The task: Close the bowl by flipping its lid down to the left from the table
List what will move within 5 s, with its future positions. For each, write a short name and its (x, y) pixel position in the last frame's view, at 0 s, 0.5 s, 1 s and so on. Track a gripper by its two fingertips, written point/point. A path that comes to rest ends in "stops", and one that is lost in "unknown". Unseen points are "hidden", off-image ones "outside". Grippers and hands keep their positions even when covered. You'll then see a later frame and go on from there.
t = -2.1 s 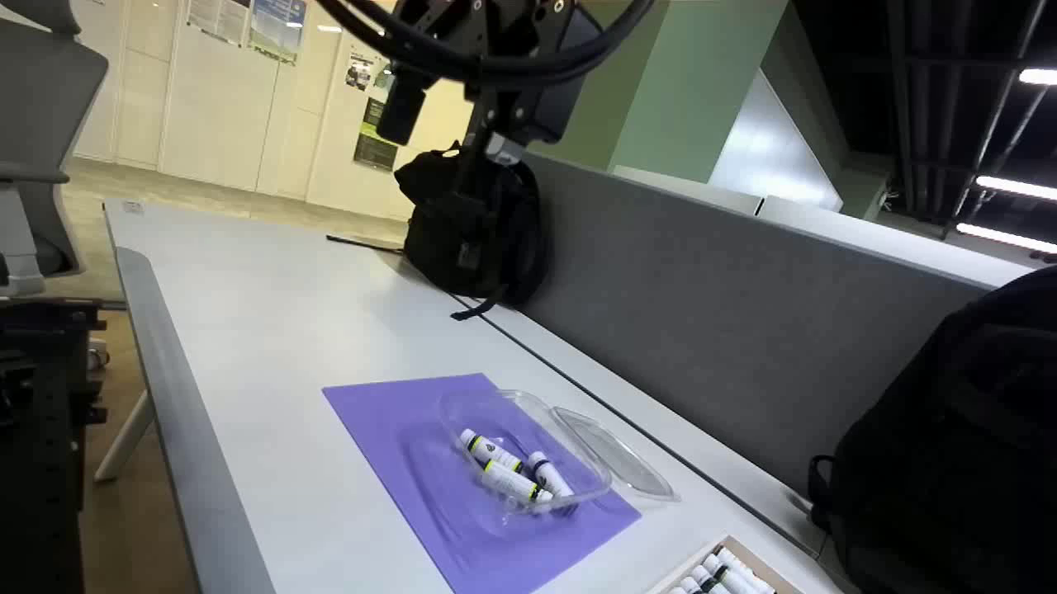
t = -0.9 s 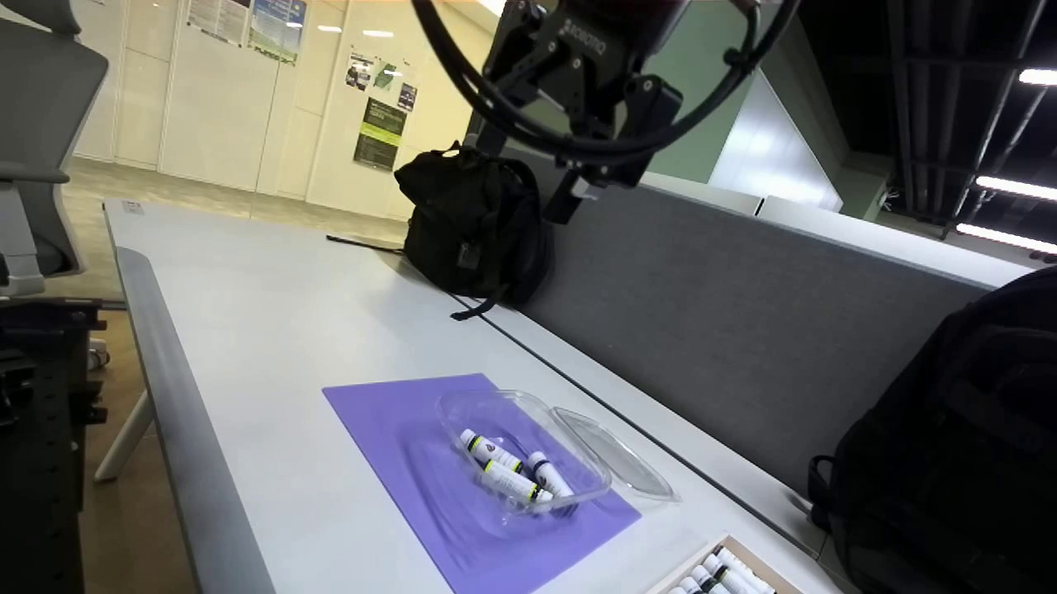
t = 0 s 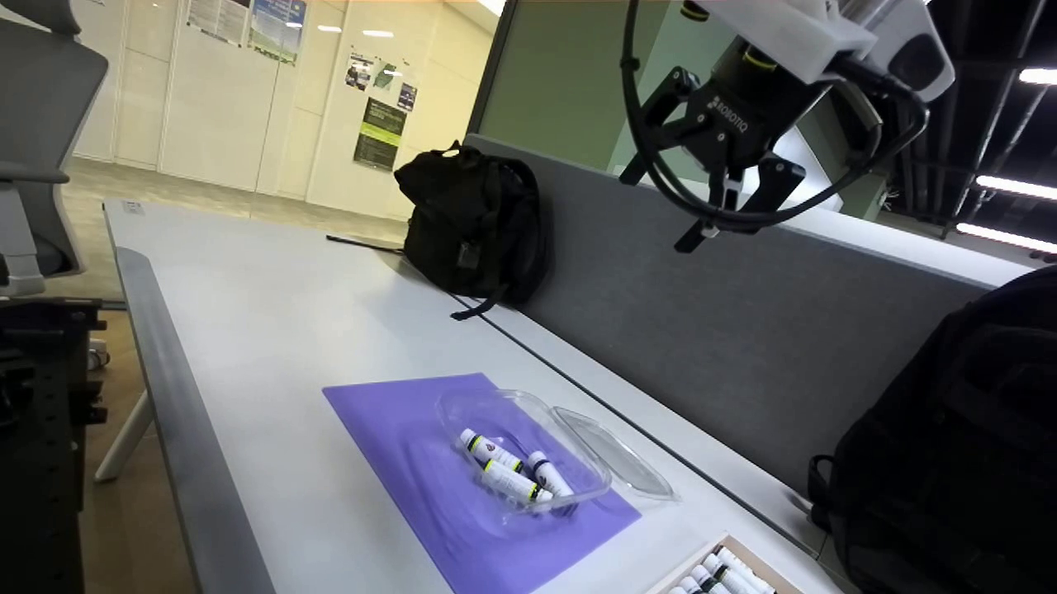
gripper: (682, 250)/(630, 188) (699, 273)/(648, 207) (741, 382)/(706, 306) (756, 446)/(728, 371) (756, 445)/(728, 370) (739, 488)/(714, 412) (695, 526)/(678, 450) (687, 511)/(673, 439) (681, 508)/(672, 438) (675, 506)/(666, 439) (671, 508)/(658, 443)

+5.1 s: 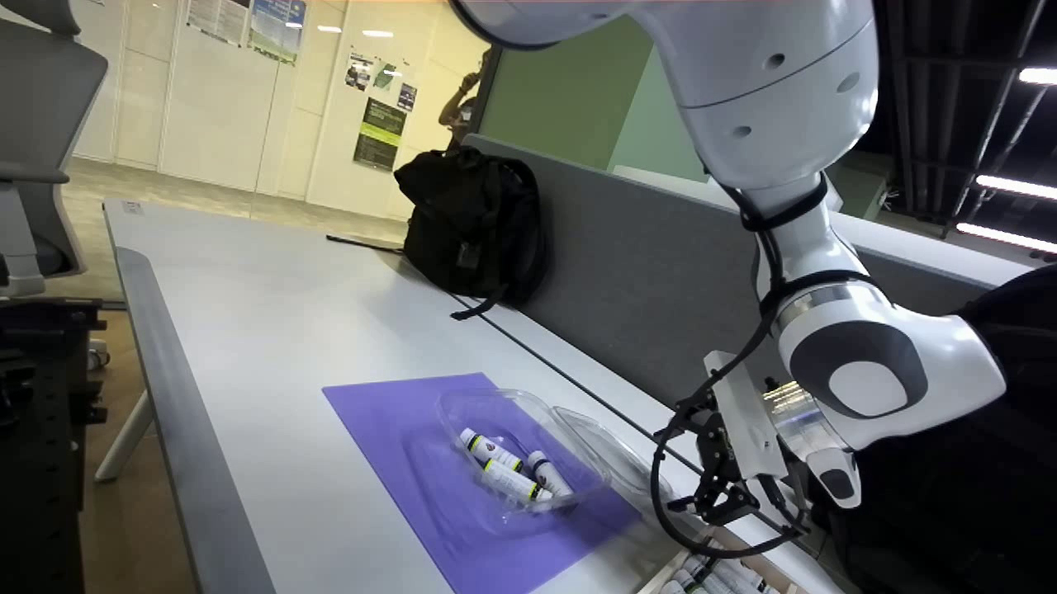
clear plastic container lid: (613, 452) (609, 453) (610, 437) (613, 400) (614, 381) (600, 377) (586, 373) (527, 442) stops
gripper: (671, 509)/(657, 444) (666, 503)/(651, 441) (669, 477)/(664, 413) (661, 429)/(674, 364) (645, 403)/(668, 340) (624, 382)/(653, 321) (596, 388)/(623, 328) (562, 433)/(578, 368) (590, 419)/(592, 353) (660, 405)/(627, 345) (731, 423)/(674, 374)

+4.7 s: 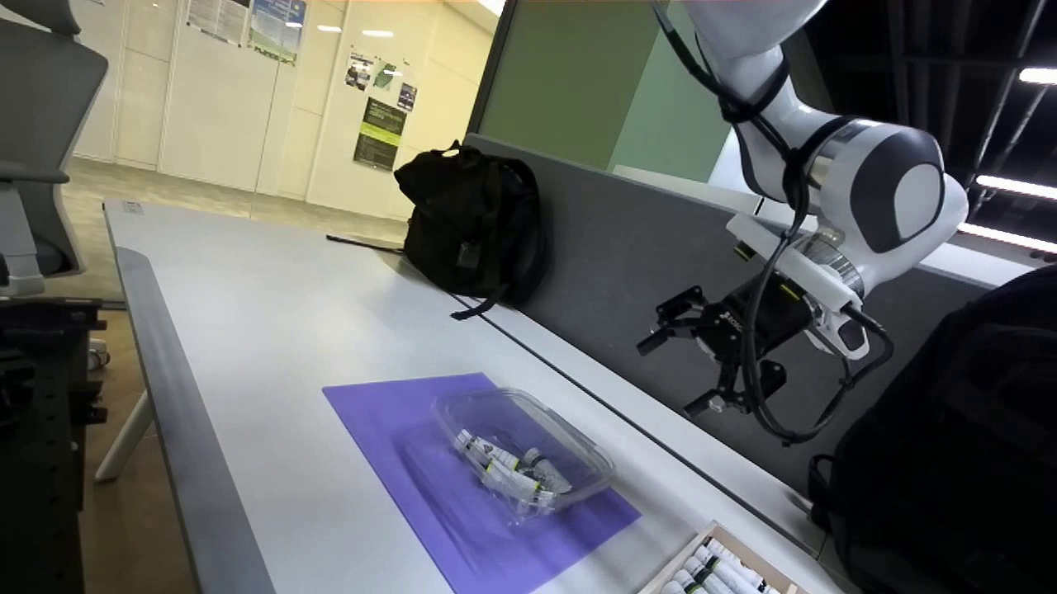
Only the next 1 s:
gripper: (683, 415)/(640, 357) (750, 418)/(690, 373) (739, 398)/(679, 355)

